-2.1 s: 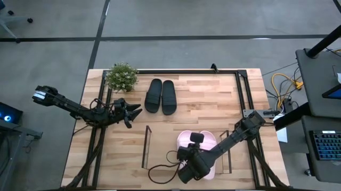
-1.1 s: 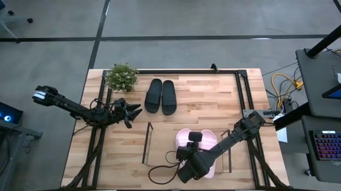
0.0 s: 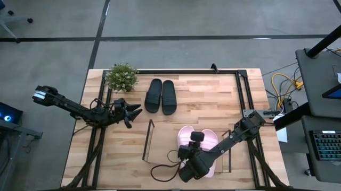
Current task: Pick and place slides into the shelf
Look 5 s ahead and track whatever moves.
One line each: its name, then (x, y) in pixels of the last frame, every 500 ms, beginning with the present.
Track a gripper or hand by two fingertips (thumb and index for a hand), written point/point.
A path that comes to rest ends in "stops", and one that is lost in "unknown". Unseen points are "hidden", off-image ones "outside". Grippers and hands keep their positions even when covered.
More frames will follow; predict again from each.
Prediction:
pink slide sandal: (186, 149) (188, 150) (189, 151) (190, 151) (190, 151) (190, 151) (191, 152) (198, 153) stops
pink slide sandal: (208, 153) (209, 154) (210, 154) (210, 154) (210, 154) (210, 154) (212, 154) (218, 155) stops
wooden shelf with black metal frame: (188, 147) (189, 147) (189, 147) (190, 147) (190, 147) (190, 147) (191, 147) (197, 149) stops
robot's left gripper: (140, 105)/(141, 108) (141, 105)/(142, 109) (141, 106)/(142, 110) (141, 107)/(142, 110) (141, 107)/(142, 110) (141, 107)/(142, 110) (141, 107)/(142, 110) (141, 107)/(142, 110) (141, 107)/(142, 110) (140, 104)/(140, 108) (147, 97)/(148, 103)
robot's right gripper: (190, 142)/(190, 142) (192, 144)/(192, 143) (189, 149)/(191, 144) (179, 145)/(181, 140) (172, 136)/(172, 136) (174, 138)/(174, 138) (183, 143)/(183, 143) (189, 144)/(189, 144) (166, 129)/(166, 129) (172, 111)/(173, 108) (188, 110)/(189, 105)

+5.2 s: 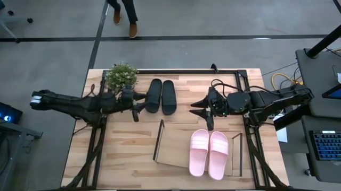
robot's left gripper: (149, 94)/(151, 99) (159, 91)/(161, 96) (168, 87)/(169, 92) (169, 86)/(170, 90) (170, 89)/(171, 93) (168, 92)/(169, 95) (168, 94)/(169, 98) (170, 92)/(171, 95) (169, 92)/(170, 96) (168, 97)/(169, 100) (168, 98)/(169, 99)

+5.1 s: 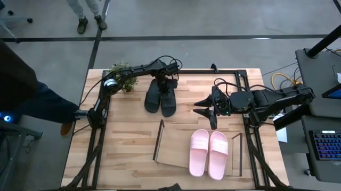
black slide sandal: (168, 99) (170, 97) (171, 94) (176, 93) (179, 99) (181, 110) (180, 120) (178, 130) (179, 137) (179, 142) (180, 145)
robot's left gripper: (169, 98)/(169, 98) (170, 96)/(170, 96) (171, 95)/(171, 95) (175, 91)/(175, 91) (178, 99)/(178, 99) (180, 112)/(180, 112) (179, 122)/(179, 122) (178, 131)/(178, 131) (178, 139)/(178, 139) (179, 145)/(179, 145) (179, 147)/(179, 147)
robot's right gripper: (193, 110)/(194, 105) (195, 108)/(196, 103) (198, 107)/(198, 102) (199, 106)/(199, 100) (204, 101)/(204, 96) (206, 101)/(206, 95) (206, 101)/(206, 96) (206, 101)/(206, 96) (209, 99)/(210, 94) stops

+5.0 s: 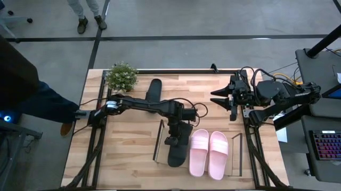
pink slide sandal: (199, 153) (200, 153) (202, 152) (202, 152) (202, 152) (202, 152) stops
black slide sandal: (180, 145) (183, 147) (185, 148) (184, 148) (184, 148) (185, 149) stops
hand on the left: outside outside outside outside (6, 30)/(14, 24) (7, 2)/(17, 1) outside outside outside outside outside
robot's left gripper: (179, 147)/(179, 147) (183, 149)/(183, 149) (185, 150)/(185, 150) (183, 150)/(183, 150) (184, 150)/(184, 150) (186, 151)/(186, 151) (188, 152)/(188, 152) (189, 152)/(189, 152) (190, 149)/(189, 151) (192, 146)/(190, 150) (195, 128)/(194, 134)

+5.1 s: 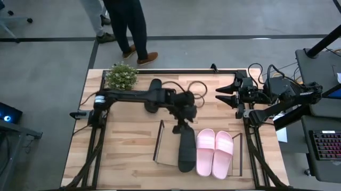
robot's left gripper: (194, 122)/(193, 128) (181, 89)/(181, 95) (164, 71)/(166, 76) (158, 84)/(159, 88) (155, 89)/(156, 93) (156, 90)/(157, 94) (155, 90)/(156, 94) (156, 92)/(156, 95) (154, 93)/(155, 97) (152, 95)/(153, 99) (152, 98)/(152, 98)

